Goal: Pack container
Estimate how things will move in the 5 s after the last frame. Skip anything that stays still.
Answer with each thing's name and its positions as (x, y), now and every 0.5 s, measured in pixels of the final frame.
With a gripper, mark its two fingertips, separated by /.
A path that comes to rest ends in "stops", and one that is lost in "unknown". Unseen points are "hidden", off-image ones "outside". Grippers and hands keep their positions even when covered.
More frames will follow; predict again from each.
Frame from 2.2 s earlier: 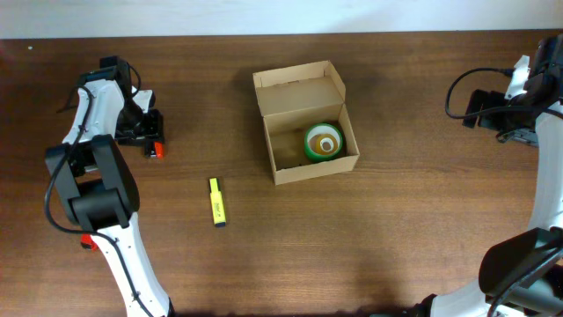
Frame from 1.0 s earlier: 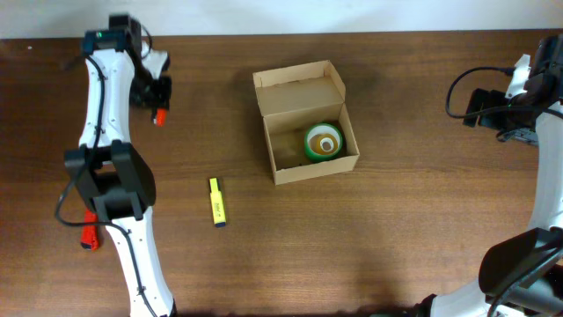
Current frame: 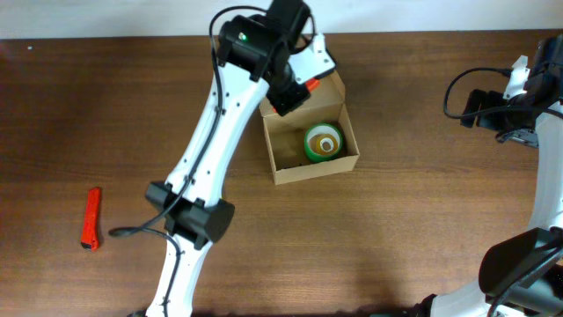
red and black stapler: (295, 96) (286, 122) (291, 129) (298, 139) (306, 149) (303, 154) (299, 156) stops
robot's left gripper: (291, 91)/(297, 100) (279, 119)/(285, 128) (287, 126)/(291, 135) (301, 132)/(304, 141) (303, 147)/(306, 155) (302, 148)/(308, 163) (297, 129)/(306, 150) (232, 76)/(248, 89) (167, 156)/(183, 159) (198, 183)/(217, 181) (204, 204)/(222, 200)

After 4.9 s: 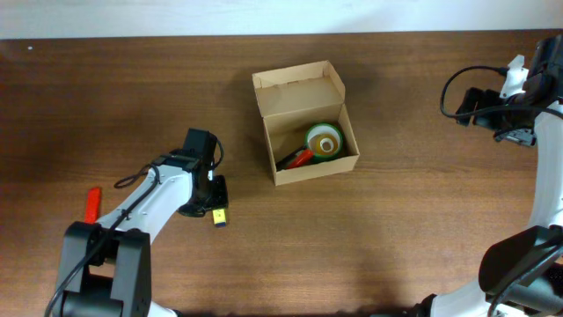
yellow highlighter: (217, 203) (217, 203) (217, 201) (217, 159) (214, 108) (226, 77) (264, 102) (302, 126) (313, 147) (309, 159) (311, 160)
robot's left gripper: (203, 207)/(222, 203) (205, 202)/(223, 197) (212, 195)/(218, 193) (217, 179)/(224, 177) (212, 85)/(219, 87) (240, 66)/(246, 71) (297, 99)/(300, 106) (327, 124)/(329, 131) (318, 149)/(320, 155) (316, 147)/(321, 161) (305, 119)/(315, 139)

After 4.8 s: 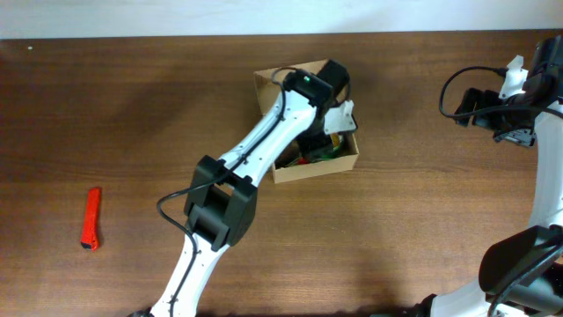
red utility knife: (91, 218) (91, 218) hidden hidden (91, 218) (91, 218) (91, 218) (93, 217) (110, 199) (182, 172) (254, 146)
robot's left gripper: (309, 134)/(317, 154) (284, 78)/(301, 101) (121, 94)/(159, 101) (94, 189)/(117, 189) (68, 215)/(93, 211) (86, 216)/(108, 211) (85, 217)/(106, 214) (93, 219)/(100, 218) (113, 197)/(117, 197) (121, 108)/(126, 109) (258, 78)/(262, 82)

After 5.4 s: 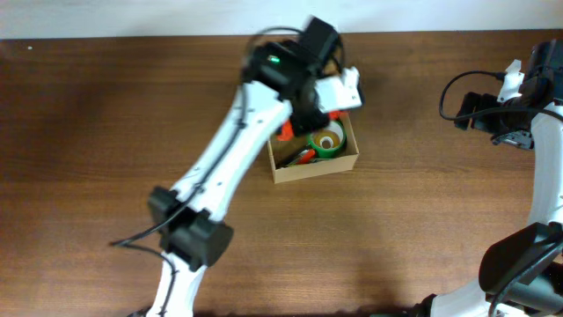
red and black stapler: (296, 158) (296, 158) (296, 158) (296, 157) (296, 156) (296, 154) (296, 153) (296, 153) (296, 153) (285, 151) (278, 149)
yellow highlighter: (311, 160) (311, 160) (311, 160) (310, 160) (310, 158) (310, 157) (310, 156) (310, 156) (310, 156) (299, 154) (291, 153)
red utility knife: (311, 124) (310, 142) (309, 147) (308, 147) (303, 141) (298, 135) (295, 132) (295, 132) (295, 132) (288, 129) (284, 128)
cardboard box with hinged lid: (306, 122) (306, 122) (306, 122) (306, 121) (305, 120) (304, 118) (304, 117) (304, 117) (304, 117) (299, 116) (296, 114)
green tape roll: (326, 137) (326, 138) (326, 139) (326, 139) (326, 136) (325, 133) (325, 131) (325, 131) (325, 131) (318, 134) (313, 136)
small yellowish tape roll: (326, 142) (326, 142) hidden hidden hidden hidden (325, 137) (325, 137) (325, 137) (318, 139) (313, 140)
robot's left gripper: (318, 119)/(319, 123) (315, 135)/(315, 139) (312, 145)/(313, 148) (312, 143)/(314, 150) (307, 122)/(319, 158) (257, 45)/(267, 57) (143, 34)/(143, 34) (167, 82)/(167, 82) (169, 79)/(169, 79) (170, 80)/(170, 80) (171, 64)/(171, 64)
robot's right gripper: (457, 120)/(501, 134) (456, 120)/(499, 134) (456, 119)/(499, 134) (456, 119)/(499, 134) (456, 119)/(499, 134) (480, 116)/(490, 119) (492, 106)/(492, 106) (397, 134)/(397, 134) (360, 150)/(360, 150) (341, 156)/(341, 156) (361, 115)/(361, 115)

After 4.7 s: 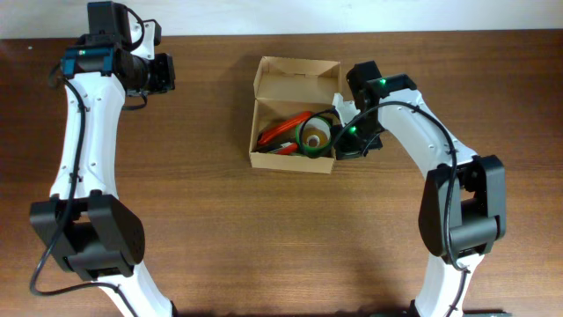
cardboard box with hinged lid: (296, 114) (296, 114) (296, 114) (296, 114) (296, 114) (296, 114) (294, 112) (291, 109) (289, 106) stops
robot's left gripper: (170, 80)/(170, 80) (184, 53)/(184, 53) (223, 78)/(223, 78) (230, 81)/(230, 81) (239, 82)/(239, 82) (245, 84)/(245, 84) (265, 88)/(265, 88) (266, 86)/(266, 86) (267, 81)/(267, 81) (267, 67)/(267, 67) (267, 60)/(267, 60)
robot's right gripper: (338, 157)/(338, 157) (384, 93)/(384, 93) (360, 90)/(360, 90) (351, 97)/(351, 97) (348, 97)/(348, 97) (344, 99)/(344, 99) (344, 98)/(344, 98) (331, 94)/(331, 94) (327, 88)/(327, 88) (326, 78)/(326, 78) (327, 60)/(327, 60)

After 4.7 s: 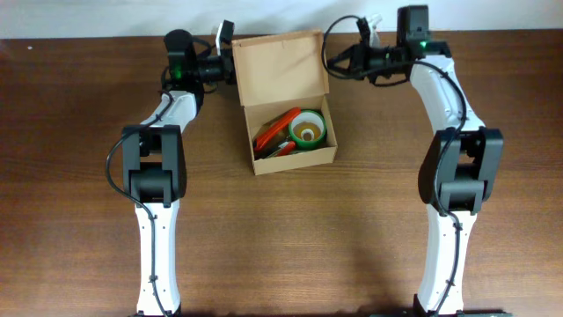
cardboard box with hinged lid: (286, 103) (286, 105) (287, 107) (287, 111) (294, 115) (294, 116) (294, 114) (294, 116) (295, 130) stops
robot's left gripper: (267, 61)/(267, 61) (267, 60)/(267, 60) (268, 57)/(268, 57) (279, 48)/(279, 48) (291, 55)/(291, 55) (284, 50)/(284, 50) (271, 46)/(271, 46) (271, 46)/(271, 46) (270, 45)/(270, 45) (223, 33)/(223, 33) outside
robot's right gripper: (327, 62)/(327, 62) (327, 60)/(327, 60) (328, 62)/(328, 62) (334, 52)/(334, 52) (340, 49)/(340, 49) (347, 44)/(347, 44) (348, 43)/(348, 43) (340, 52)/(340, 52) (326, 72)/(326, 72) (347, 54)/(347, 54) (342, 55)/(343, 55)

